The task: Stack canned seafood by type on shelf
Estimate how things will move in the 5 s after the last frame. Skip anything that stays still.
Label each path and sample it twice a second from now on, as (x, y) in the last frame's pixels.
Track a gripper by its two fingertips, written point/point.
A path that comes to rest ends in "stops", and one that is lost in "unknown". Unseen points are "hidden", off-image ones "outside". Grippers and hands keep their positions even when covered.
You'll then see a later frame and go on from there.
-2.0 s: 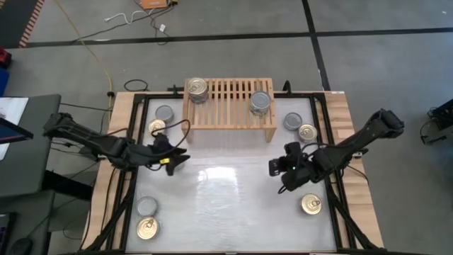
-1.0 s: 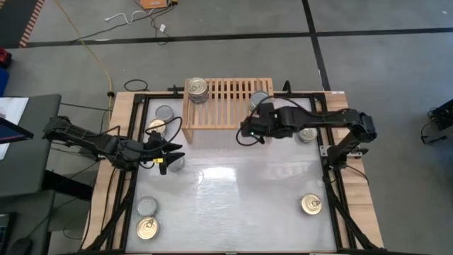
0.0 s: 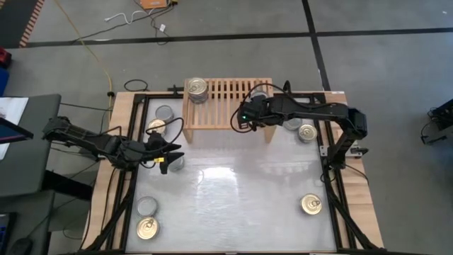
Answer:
silver can: (260, 103) (260, 103) (260, 101) (262, 100) (263, 98) hidden hidden hidden hidden (260, 89) (260, 89)
robot's right gripper: (256, 118)/(256, 118) (255, 113)/(256, 113) (256, 117)/(257, 117) (263, 116)/(263, 116) (273, 113)/(273, 113) (271, 110)/(271, 110) (267, 108)/(267, 108) (265, 100)/(265, 100) (266, 100)/(267, 99) (282, 117)/(283, 117) (277, 162)/(278, 162)

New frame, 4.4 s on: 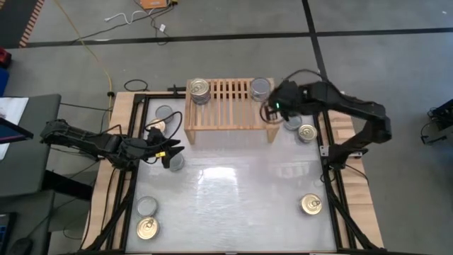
flat gray can: (147, 207) (147, 207) (147, 207) (147, 207) (147, 207) (147, 207) (147, 207) (147, 207) hidden (190, 186) (190, 186)
robot's left gripper: (181, 141)/(184, 147) (182, 144)/(185, 150) (181, 142)/(186, 149) (166, 144)/(173, 148) (159, 146)/(166, 149) (162, 169)/(170, 171) (152, 195)/(159, 200) (145, 204)/(152, 210) (176, 194)/(182, 200) (208, 185)/(212, 193) (179, 187)/(184, 194)
robot's right gripper: (281, 109)/(282, 109) (278, 156)/(278, 156) (267, 174)/(267, 174) (257, 180)/(257, 180) (251, 181)/(251, 181) stops

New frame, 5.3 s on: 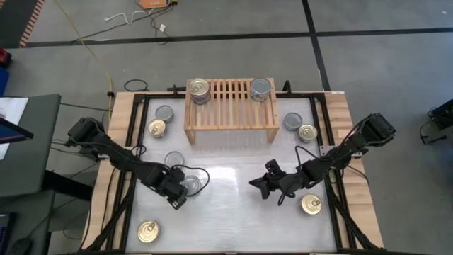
flat gray can: (190, 186) (198, 186) (206, 187) (214, 188) (222, 190) stops
robot's left gripper: (170, 189)/(176, 195) (195, 173)/(200, 179) (200, 171)/(205, 176) (190, 182)/(197, 185) (214, 180)/(219, 185) (208, 183)/(213, 187) (205, 183)/(210, 187) stops
robot's right gripper: (249, 182)/(249, 182) (248, 177)/(249, 177) (248, 177)/(249, 176) (248, 177)/(249, 176) (249, 180)/(249, 179) (249, 183)/(249, 183) (246, 179)/(246, 179) (248, 184)/(249, 184) (240, 183)/(244, 180) (228, 186)/(237, 181) (229, 187)/(236, 183)

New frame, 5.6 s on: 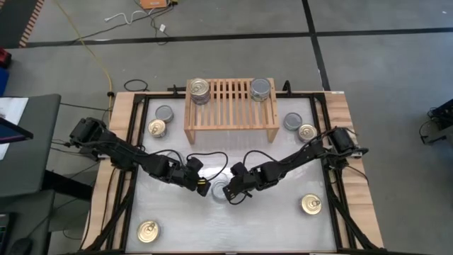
robot's left gripper: (205, 180)/(211, 184) (205, 184)/(210, 187) (206, 188)/(212, 190) (208, 195)/(214, 197) (209, 194)/(214, 194) (210, 194)/(215, 194) (210, 194)/(216, 194) (211, 192)/(216, 192) stops

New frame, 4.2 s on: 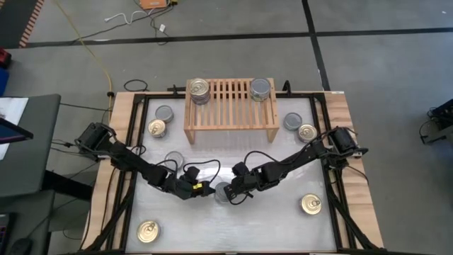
flat gray can: (224, 193) (224, 192) (224, 192) (224, 192) (224, 191) (225, 191) (226, 190) (229, 188) (236, 184) (245, 181) (259, 151)
robot's left gripper: (211, 191)/(216, 191) (211, 191)/(216, 191) (210, 191)/(217, 191) (209, 194)/(216, 193) (216, 195)/(223, 193) (218, 195)/(225, 193) (220, 193)/(224, 192) (222, 191)/(226, 190) (231, 186)/(234, 185) (236, 183)/(239, 183) (254, 156)/(257, 156)
robot's right gripper: (234, 187)/(234, 186) (234, 187)/(234, 186) (234, 187)/(234, 186) (234, 186)/(234, 185) (234, 186)/(234, 185) (234, 187)/(234, 186) (234, 187)/(234, 187) (242, 183)/(243, 182) (272, 177)/(275, 174) (284, 191)/(288, 189) (289, 185)/(291, 182)

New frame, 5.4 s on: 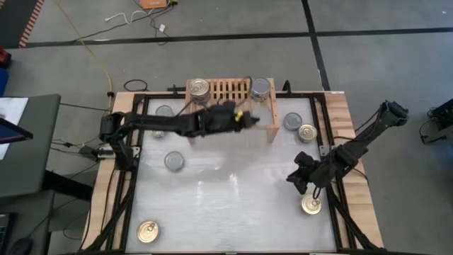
robot's left gripper: (255, 120)/(259, 119) (260, 117)/(265, 115) (260, 114)/(265, 113) (257, 109)/(263, 108) (256, 106)/(261, 106) (254, 103)/(260, 103) (255, 105)/(261, 105) (254, 106)/(260, 106) (253, 106)/(261, 106) (251, 104)/(262, 107) (250, 107)/(260, 113)

